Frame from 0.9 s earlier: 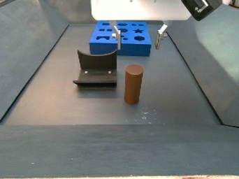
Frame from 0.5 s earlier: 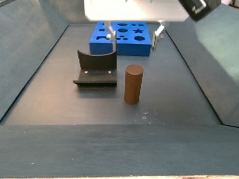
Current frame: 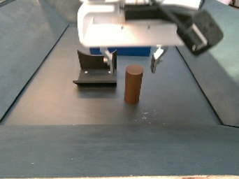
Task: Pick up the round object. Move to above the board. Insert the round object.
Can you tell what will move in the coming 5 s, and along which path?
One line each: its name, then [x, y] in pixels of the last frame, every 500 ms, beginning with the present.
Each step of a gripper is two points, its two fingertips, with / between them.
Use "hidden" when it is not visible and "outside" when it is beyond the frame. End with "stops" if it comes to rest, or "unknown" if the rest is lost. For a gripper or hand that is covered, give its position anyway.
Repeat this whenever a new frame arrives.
brown cylinder: [133, 84] [133, 84] [131, 84] [129, 84] [128, 82] [137, 71] [146, 51] [145, 31] [140, 17] [136, 5] [132, 0]
gripper: [115, 72]/[150, 71] [114, 82]/[147, 81] [124, 83]/[139, 83] [122, 83]/[137, 82] [121, 80]/[135, 80] [130, 69]/[146, 68] [138, 47]/[156, 46] [136, 26]/[153, 25] [130, 9]/[145, 8] outside outside

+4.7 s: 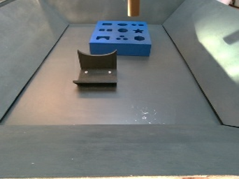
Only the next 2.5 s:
brown cylinder: [134, 0] [131, 0] [128, 0] [126, 6] [125, 13] [124, 18]
gripper: outside outside outside [120, 12]/[130, 12] [119, 15]/[128, 15] [118, 15]/[127, 15]

